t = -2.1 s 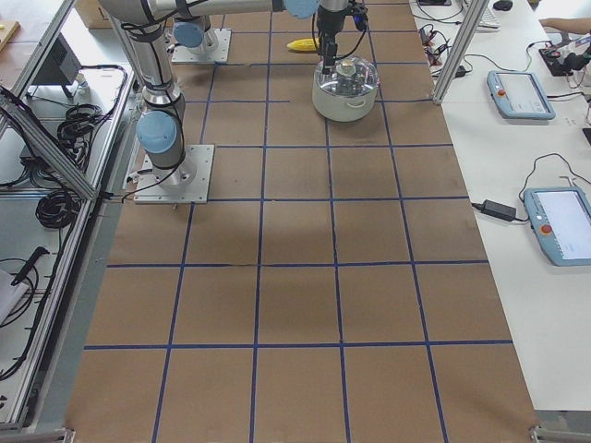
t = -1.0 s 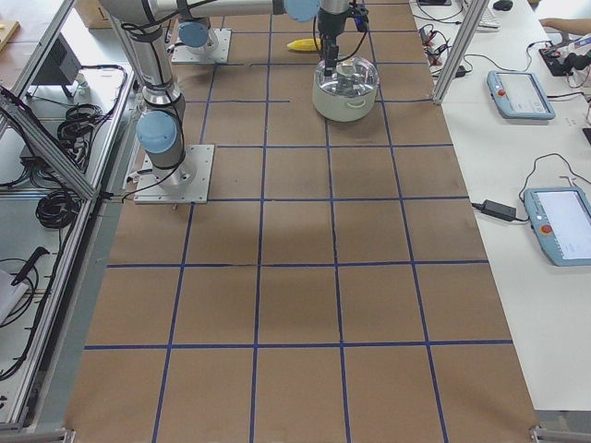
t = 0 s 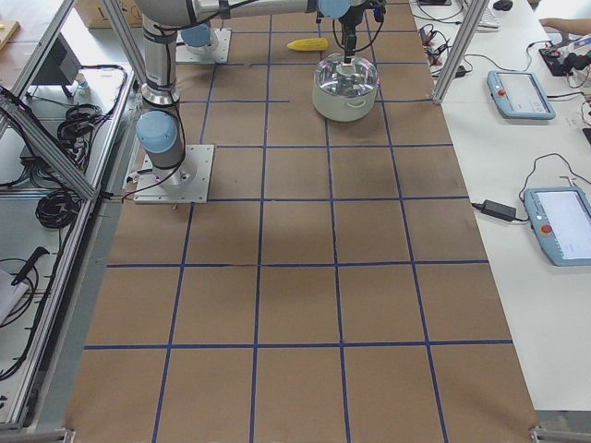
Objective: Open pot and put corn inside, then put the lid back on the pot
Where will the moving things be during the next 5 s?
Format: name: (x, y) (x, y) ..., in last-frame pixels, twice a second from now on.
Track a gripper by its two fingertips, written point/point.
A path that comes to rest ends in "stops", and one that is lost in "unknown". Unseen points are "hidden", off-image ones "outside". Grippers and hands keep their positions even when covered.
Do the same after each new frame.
glass pot lid: (346, 76) (346, 76) (346, 76) (346, 76) (347, 75) (348, 75) (351, 78) (360, 115) (363, 133) (364, 143) (365, 150)
yellow corn cob: (307, 44) (307, 44) (307, 44) (307, 44) (307, 44) (309, 41) (313, 30) (320, 18) hidden hidden hidden
robot's left gripper: (316, 8)/(319, 21) (311, 21)/(314, 33) (313, 31)/(316, 42) (313, 37)/(314, 48) (313, 38)/(313, 50) (315, 41)/(315, 45) (319, 30)/(320, 33) (327, 13)/(328, 16) (332, 30)/(334, 34) (348, 52)/(351, 56) (355, 68)/(358, 71)
robot's right gripper: (344, 46)/(347, 63) (345, 53)/(347, 68) (346, 61)/(347, 75) (347, 62)/(348, 74) (347, 65)/(347, 73) (348, 61)/(349, 69) (352, 65)/(353, 73) (365, 103)/(368, 112) (367, 134)/(369, 145) stops

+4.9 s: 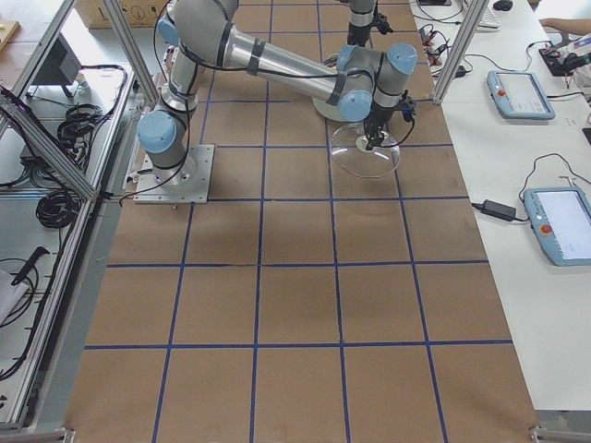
glass pot lid: (365, 150) (366, 150) (367, 150) (367, 150) (365, 140) (360, 116) (355, 92) (352, 75) stops
robot's left gripper: (355, 66)/(357, 69) (354, 71)/(356, 74) (355, 71)/(356, 74) (357, 70)/(359, 76) (355, 63)/(360, 77) (359, 45)/(363, 59) (346, 11)/(348, 24) outside/(326, 8) outside/(320, 4) stops
robot's right gripper: (366, 138)/(368, 149) (367, 138)/(369, 149) (368, 139)/(370, 149) (368, 138)/(370, 149) (368, 137)/(370, 148) (371, 120)/(374, 131) (363, 83)/(366, 92) (348, 59)/(349, 67) (349, 63)/(350, 71) stops

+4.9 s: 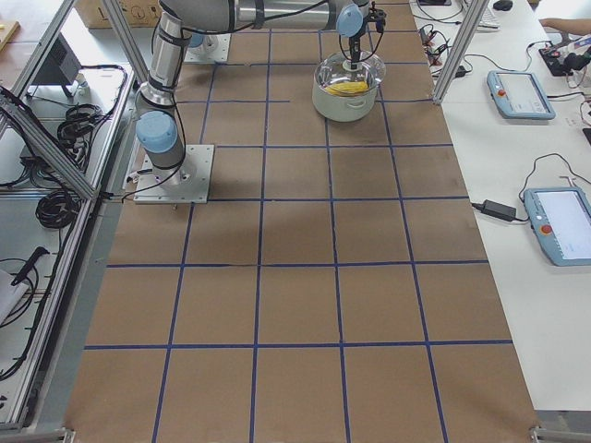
robot's right gripper: (353, 60)/(354, 68) (352, 62)/(353, 71) (351, 62)/(352, 70) (350, 63)/(351, 72) (348, 64)/(349, 72) (347, 64)/(348, 72) (347, 64)/(348, 72) (347, 61)/(349, 73) (350, 62)/(353, 77) (342, 63)/(348, 80) (323, 62)/(329, 80)

